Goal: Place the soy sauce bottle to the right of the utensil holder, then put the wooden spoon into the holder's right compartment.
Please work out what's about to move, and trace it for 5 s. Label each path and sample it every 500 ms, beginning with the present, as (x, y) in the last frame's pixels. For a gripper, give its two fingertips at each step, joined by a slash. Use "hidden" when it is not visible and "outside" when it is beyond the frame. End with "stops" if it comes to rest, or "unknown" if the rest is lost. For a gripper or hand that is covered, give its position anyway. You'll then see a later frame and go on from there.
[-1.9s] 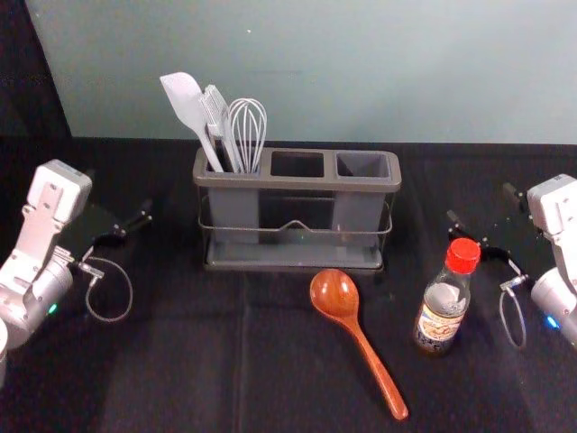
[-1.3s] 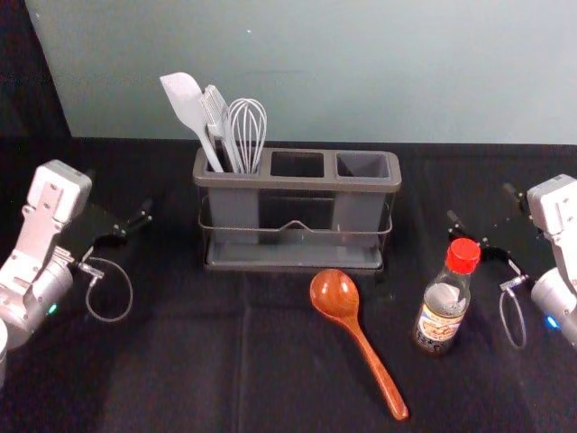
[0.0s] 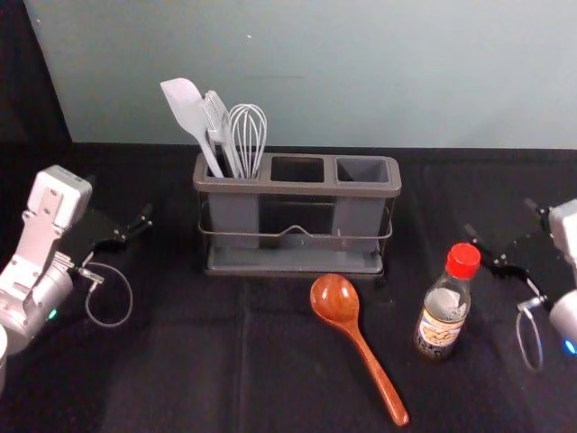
soy sauce bottle with red cap: (445, 300) (445, 300) (445, 300) (445, 300) (445, 300) (445, 300) (446, 297) (447, 289) (449, 280) (449, 269) (448, 244)
robot's right gripper: (469, 230)/(524, 204) (487, 261)/(545, 229) (496, 301)/(555, 266) (453, 289)/(507, 256) (424, 270)/(475, 240) (418, 266)/(469, 234) (431, 262)/(462, 243) (441, 255)/(461, 243) (442, 240)/(463, 227) (439, 229)/(458, 215) (439, 212)/(457, 197)

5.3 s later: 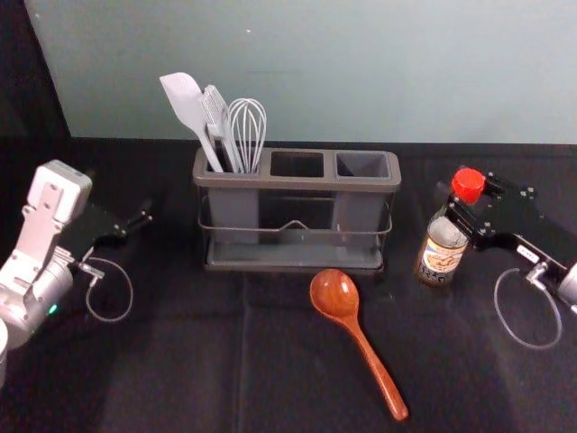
soy sauce bottle with red cap: (448, 229) (439, 221) (426, 216) (421, 215) stops
robot's right gripper: (439, 194)/(456, 180) (428, 185)/(444, 172) (416, 177)/(432, 165) (411, 177)/(427, 165) (414, 177)/(431, 166) (417, 163)/(456, 137) (406, 194)/(456, 157) (352, 294)/(398, 254) (339, 310)/(385, 273) (340, 309)/(386, 272) (332, 314)/(377, 276)

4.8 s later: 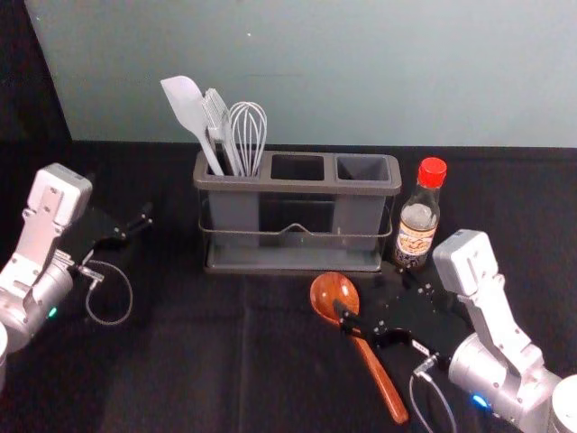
wooden spoon: (355, 336) (355, 336) (355, 336) (355, 336) (355, 336) (355, 336) (355, 336) (355, 336) (356, 336) (359, 336) (364, 346)
robot's right gripper: (337, 309)/(382, 271) (329, 320)/(375, 284) (324, 335)/(370, 304) (321, 331)/(366, 301) (317, 324)/(361, 294) (314, 319)/(358, 288) (309, 311)/(352, 280) (306, 312)/(348, 281) (307, 314)/(348, 284) (313, 310)/(348, 284) (315, 323)/(350, 293)

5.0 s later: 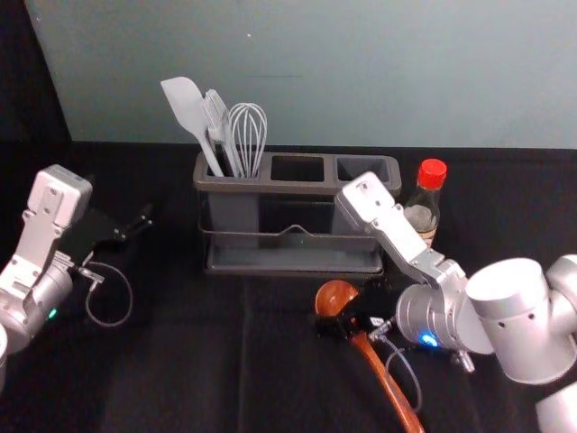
wooden spoon: (364, 346) (374, 354) (398, 309) (415, 280) (419, 273) (436, 208) (425, 144) (397, 103) (390, 104) (390, 115) (377, 103)
robot's right gripper: (315, 323)/(350, 293) (322, 332)/(355, 292) (352, 265)/(397, 225) (372, 241)/(423, 204) (372, 240)/(424, 203) (392, 173)/(455, 131) (380, 112)/(446, 64) (348, 78)/(408, 27) (343, 88)/(403, 39) (349, 95)/(404, 51) (340, 54)/(390, 10)

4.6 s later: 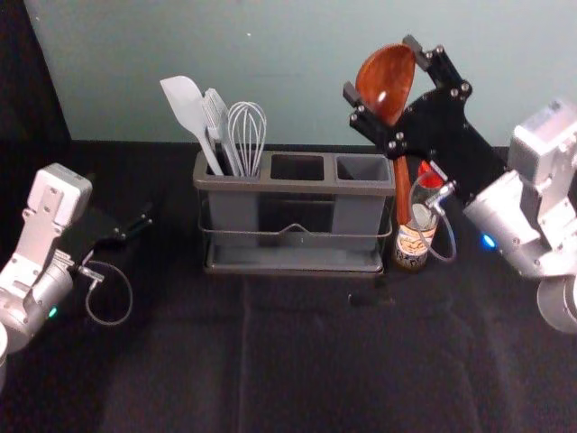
wooden spoon: (390, 117) (374, 99) (357, 80) (351, 97) (351, 138) (354, 153) (349, 167) stops
robot's right gripper: (348, 88)/(401, 45) (337, 47)/(386, 3) (318, 36)/outside (303, 74)/(348, 35) (312, 118)/(355, 80) (319, 123)/(363, 86) (318, 110)/(374, 66) (345, 149)/(406, 105) (442, 178)/(511, 148) (488, 227)/(552, 204) (471, 204)/(526, 175)

